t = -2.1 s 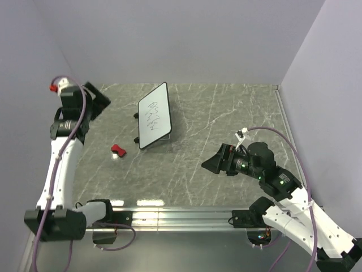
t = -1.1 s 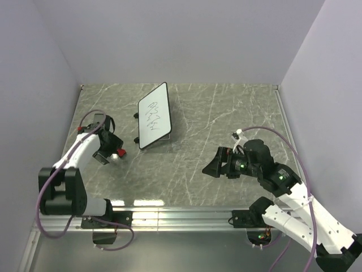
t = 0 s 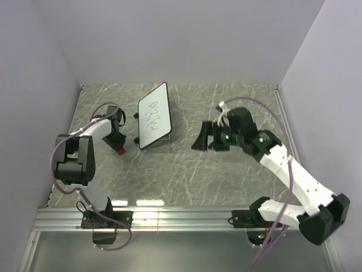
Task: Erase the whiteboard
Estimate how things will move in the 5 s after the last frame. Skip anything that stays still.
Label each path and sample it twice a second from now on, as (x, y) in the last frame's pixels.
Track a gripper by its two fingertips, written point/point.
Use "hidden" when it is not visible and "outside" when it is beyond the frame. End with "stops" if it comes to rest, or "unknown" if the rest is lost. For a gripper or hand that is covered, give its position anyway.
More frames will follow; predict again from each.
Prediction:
red eraser: (119, 148) (133, 116) (145, 112) (163, 113) (156, 121) (154, 129) (172, 127) (157, 125) (160, 116) (165, 117) (155, 128)
small whiteboard on a stand: (154, 116) (154, 116) (154, 116) (155, 116) (158, 116) (160, 116) (162, 116) (161, 116) (163, 116) stops
robot's left gripper: (118, 150)/(120, 147) (132, 116)/(135, 115) (145, 113)/(147, 112) (164, 115)/(166, 114) (156, 123)/(159, 122) (149, 131)/(152, 130) (177, 128)/(179, 127) (153, 128)/(155, 127) (166, 115)/(168, 114) (164, 121)/(167, 120) (155, 131)/(158, 130)
robot's right gripper: (193, 146)/(208, 147) (166, 99)/(179, 103) (164, 108)/(173, 112) (167, 109)/(167, 109) (170, 110)/(170, 110) (171, 109)/(171, 109) (172, 109)/(172, 109) (173, 110)/(173, 110) (174, 110)/(174, 110) stops

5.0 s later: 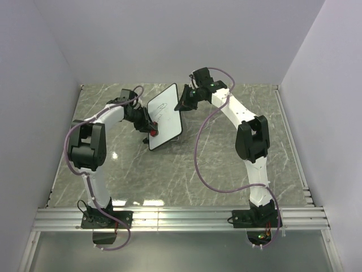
red eraser: (154, 129) (169, 116) (152, 119) (160, 109) (165, 103) (152, 108) (161, 105) (172, 107) (155, 111) (156, 110) (168, 102)
robot's left gripper: (155, 131)/(157, 130) (172, 118)/(174, 117) (153, 122)/(155, 120) (155, 115)/(158, 114) (174, 102)/(176, 101) (151, 112)/(153, 110) (164, 107)/(166, 106) (175, 109)/(177, 108) (154, 117)/(156, 116) (159, 111)/(161, 110) (170, 106)/(172, 105)

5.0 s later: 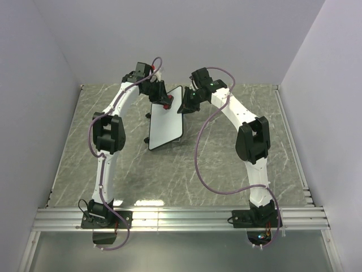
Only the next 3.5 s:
red eraser: (168, 102) (160, 106) (137, 117) (111, 130) (109, 137) (111, 144) stops
small whiteboard on a stand: (166, 118) (166, 118) (162, 122) (156, 126) (154, 121) stops
robot's left gripper: (170, 106)/(172, 105) (153, 112)/(156, 111) (143, 116)/(146, 115) (111, 129)/(113, 128) (107, 138)/(110, 137) (101, 150)/(114, 140) (97, 145)/(113, 133) (115, 134)/(132, 123)
robot's right gripper: (179, 114)/(179, 114) (178, 113)/(178, 114) (173, 115)/(173, 116) (166, 119)/(167, 119) (164, 112)/(164, 112) (161, 114)/(168, 117) (172, 117)/(186, 120) (195, 138)/(208, 138)

